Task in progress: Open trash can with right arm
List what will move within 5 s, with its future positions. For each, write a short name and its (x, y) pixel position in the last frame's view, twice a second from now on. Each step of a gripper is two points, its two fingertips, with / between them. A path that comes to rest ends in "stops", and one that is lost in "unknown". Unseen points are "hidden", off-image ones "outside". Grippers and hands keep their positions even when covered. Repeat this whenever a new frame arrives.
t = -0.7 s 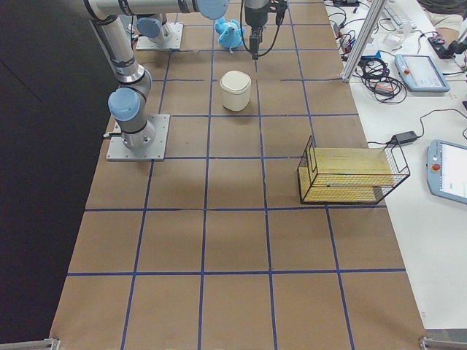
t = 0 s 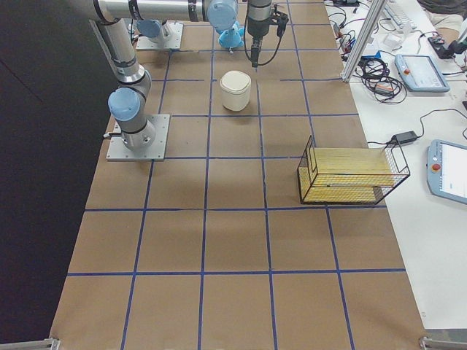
robot gripper: (255, 68)/(255, 66) (255, 70)/(255, 69) (255, 72)/(255, 71) (252, 74)/(252, 72) (245, 75)/(245, 73) (240, 76)/(240, 74) (240, 78)/(240, 76) (242, 77)/(242, 75) (243, 76)/(243, 75) (243, 74)/(243, 72) (242, 71)/(242, 69)

